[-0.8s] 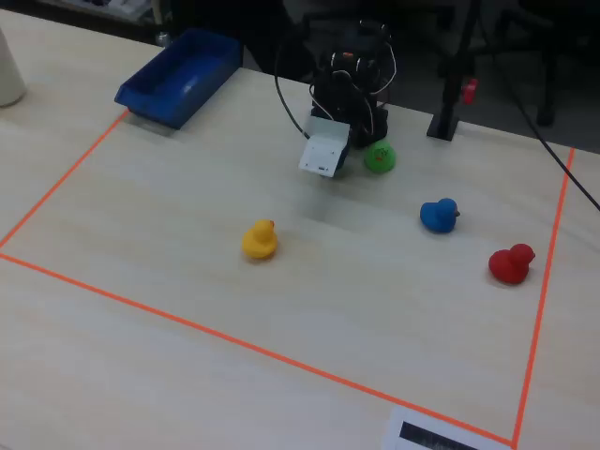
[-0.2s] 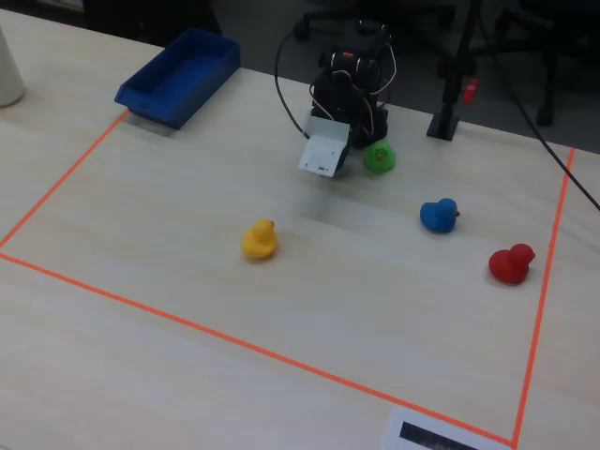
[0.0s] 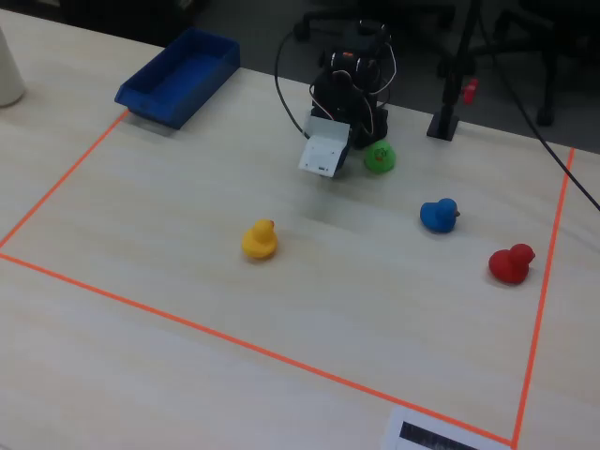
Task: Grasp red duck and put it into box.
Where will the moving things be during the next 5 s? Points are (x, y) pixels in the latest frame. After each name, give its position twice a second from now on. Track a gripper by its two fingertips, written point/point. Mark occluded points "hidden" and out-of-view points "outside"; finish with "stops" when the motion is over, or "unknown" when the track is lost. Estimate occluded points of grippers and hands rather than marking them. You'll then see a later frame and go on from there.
gripper: (324, 178)/(324, 178) (324, 178)/(324, 178) (324, 178)/(324, 178) (324, 178)/(324, 178) (324, 177)/(324, 178) (356, 193)/(356, 193) (483, 188)/(492, 184) (507, 209)/(520, 199) (527, 240)/(545, 227) (511, 264)/(535, 250) (520, 269)/(543, 255)

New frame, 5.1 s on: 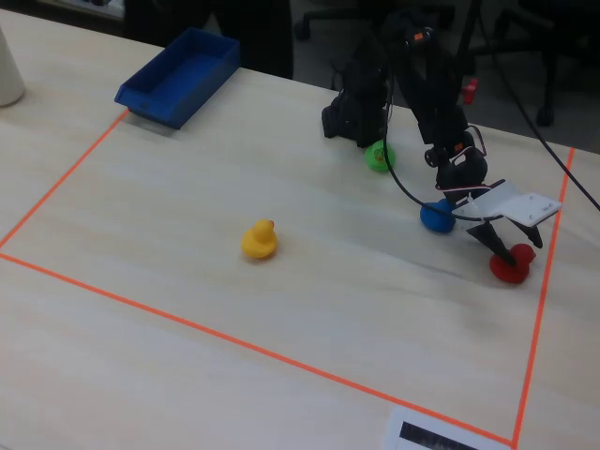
red rubber duck: (512, 264) (507, 262) (393, 183) (280, 104) (186, 43) (175, 59) (179, 89) stops
gripper: (521, 269)/(542, 256) (519, 265)/(525, 261) (431, 224)/(440, 222) (161, 111)/(163, 114) (181, 34)/(178, 37) (162, 57)/(159, 60) (159, 68)/(152, 75) (138, 67)/(138, 67) (288, 149)/(288, 149) (314, 174)/(314, 174) (322, 177)/(322, 177)

